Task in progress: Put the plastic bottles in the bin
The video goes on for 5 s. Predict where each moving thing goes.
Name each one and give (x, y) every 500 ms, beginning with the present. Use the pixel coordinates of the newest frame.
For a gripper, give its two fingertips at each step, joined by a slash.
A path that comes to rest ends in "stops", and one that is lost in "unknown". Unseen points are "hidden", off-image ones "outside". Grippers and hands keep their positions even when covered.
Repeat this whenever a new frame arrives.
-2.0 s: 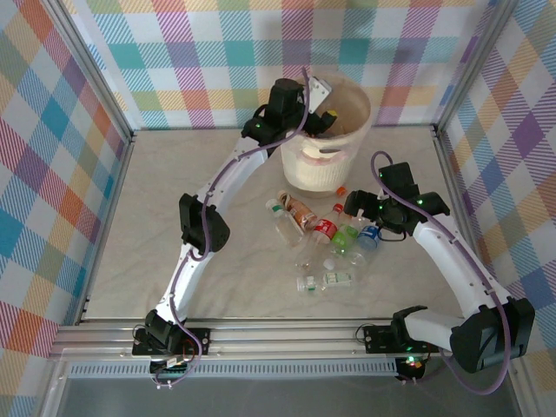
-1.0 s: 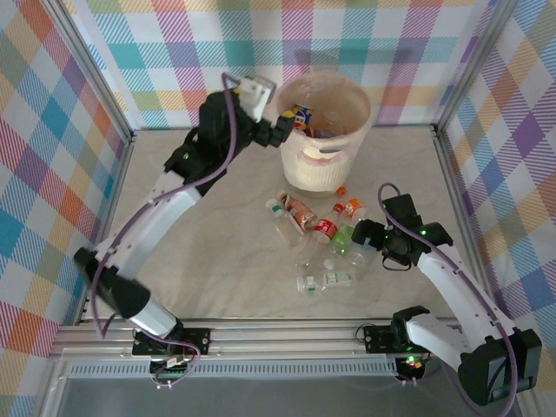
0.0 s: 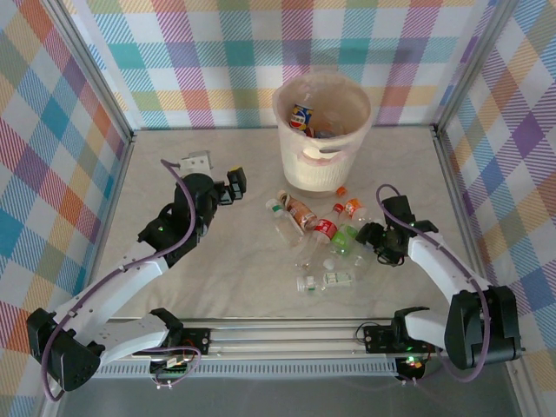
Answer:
blue-label water bottle: (367, 242) (376, 238) (384, 234) (398, 195) (376, 124) (348, 90) (332, 87) (324, 103) (317, 126) (314, 134) (314, 134)
robot's left gripper: (200, 174)/(235, 169) (201, 175)/(236, 170) (199, 176)/(234, 170) (198, 181)/(233, 175) (197, 185)/(231, 179) (196, 187)/(229, 179) (195, 190)/(229, 182) (195, 191)/(229, 182) (195, 192)/(228, 183) (193, 193)/(227, 184) (189, 196)/(223, 187)
robot's right gripper: (362, 240)/(382, 254) (365, 244)/(382, 258) (369, 246)/(383, 256) (383, 196)/(399, 205) (358, 133)/(375, 138) (332, 91)/(348, 96) (316, 105)/(332, 109) (313, 109)/(332, 114) (311, 107)/(333, 113) (314, 105)/(343, 109) (325, 166)/(357, 165)

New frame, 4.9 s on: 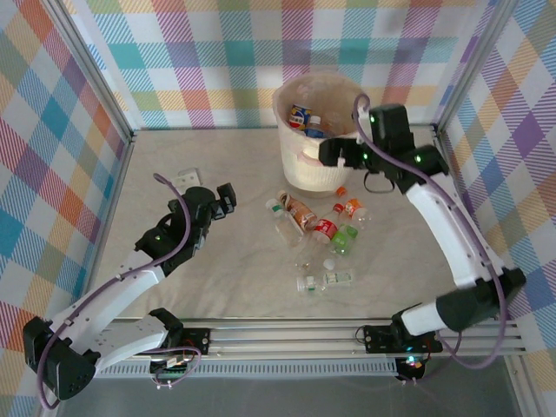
clear bottle with white label: (328, 281) (328, 281) (328, 281) (328, 281) (329, 284) (331, 287) (333, 291) (344, 246) (356, 201) (347, 119) (340, 105)
robot's left gripper: (190, 196)/(223, 187) (190, 198)/(223, 188) (190, 198)/(224, 189) (190, 199)/(224, 190) (190, 200)/(223, 191) (190, 200)/(223, 191) (189, 201)/(223, 192) (189, 201)/(223, 192) (189, 202)/(222, 193) (192, 205)/(225, 196) (195, 209)/(227, 199)
robot's right gripper: (323, 150)/(355, 150) (338, 229)/(371, 233) (333, 274)/(361, 290) (325, 277)/(349, 298) (326, 270)/(349, 292) (327, 270)/(351, 292) (333, 272)/(349, 287) (348, 267)/(361, 277) (361, 188)/(379, 194) (343, 90)/(362, 93) (335, 62)/(353, 66)

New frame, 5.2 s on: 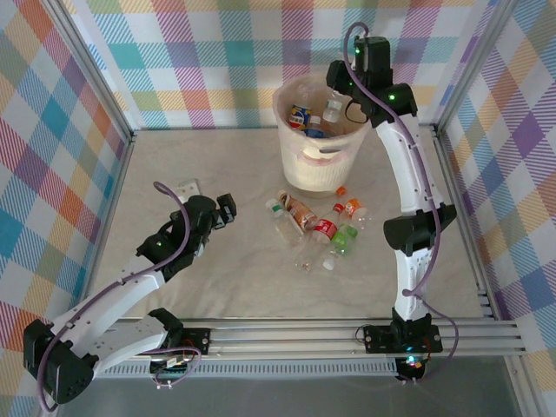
clear bottle with white label: (337, 99) (333, 111) (332, 122) (333, 128) stops
robot's left gripper: (192, 208)/(224, 198) (190, 210)/(222, 200) (188, 210)/(220, 199) (187, 211)/(219, 200) (187, 212)/(219, 201) (187, 212)/(219, 201) (185, 213)/(217, 202) (180, 216)/(213, 204) stops
robot's right gripper: (335, 71)/(351, 75) (330, 85)/(346, 89) (327, 99)/(344, 104) (327, 101)/(352, 109) (329, 98)/(350, 105) (328, 106)/(342, 110) (327, 108)/(342, 111) (333, 122)/(358, 125) (349, 199)/(380, 206) (340, 233)/(368, 245) (336, 233)/(362, 245)

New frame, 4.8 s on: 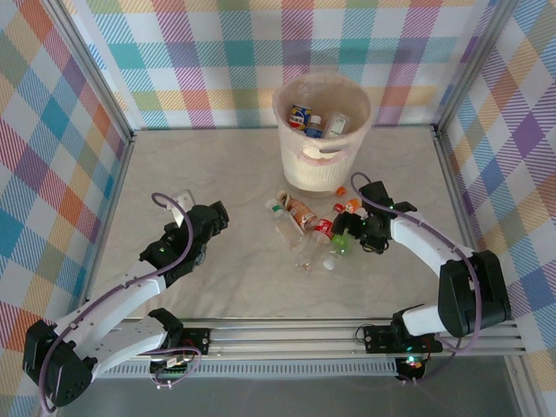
green-label bottle: (341, 243) (344, 244) (352, 252) (356, 246) (360, 184) (343, 151) (326, 118) (319, 109) (315, 107) (310, 114) (310, 114)
robot's left gripper: (183, 219)/(214, 206) (183, 219)/(214, 206) (183, 219)/(215, 206) (184, 220)/(215, 207) (184, 220)/(216, 207) (180, 213)/(211, 199) (175, 211)/(207, 197) stops
robot's right gripper: (337, 232)/(363, 245) (338, 235)/(359, 244) (342, 245)/(360, 252) (348, 238)/(363, 244) (352, 173)/(368, 177) (339, 98)/(355, 101) (320, 94)/(334, 99) (311, 87)/(323, 95) (312, 84)/(328, 95) (319, 88)/(339, 99) (322, 88)/(345, 98)

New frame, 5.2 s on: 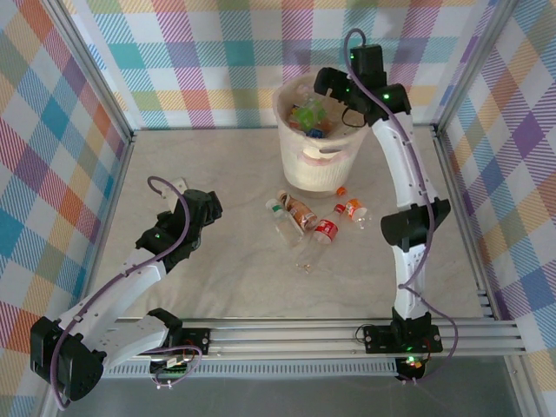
orange-capped clear bottle: (354, 208) (354, 208) (354, 208) (354, 208) (355, 208) (359, 205) (362, 202) (364, 202) (364, 202) (366, 203) (368, 212)
robot's left gripper: (174, 210)/(206, 197) (176, 210)/(208, 197) (181, 207)/(212, 194) (185, 209)/(215, 196) (188, 208)/(217, 195) (190, 207)/(220, 194) stops
robot's right gripper: (323, 82)/(353, 92) (341, 136)/(375, 142) (355, 201)/(389, 206) (353, 208)/(382, 213) (350, 212)/(376, 217) (351, 207)/(375, 214) (353, 216)/(372, 223) (357, 215)/(381, 225) (356, 193)/(380, 202) (357, 197)/(375, 204) (361, 206)/(375, 211)

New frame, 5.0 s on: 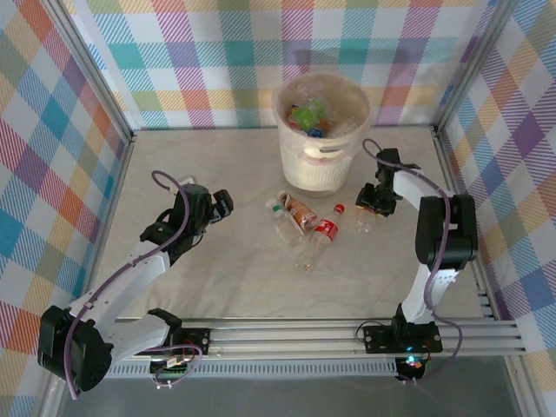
orange-capped clear bottle: (368, 212) (385, 196) (392, 144) (364, 96) (347, 89) (341, 93) (338, 96) (335, 97) (332, 99) (333, 102) (333, 104)
robot's right gripper: (361, 206)/(375, 211) (379, 192)/(393, 198) (385, 138)/(399, 143) (357, 96)/(372, 96) (342, 86)/(355, 85) (336, 90)/(351, 87) (335, 92)/(353, 84) (324, 95)/(348, 85) (324, 83)/(344, 79) (323, 78)/(342, 75) (329, 88)/(341, 86)

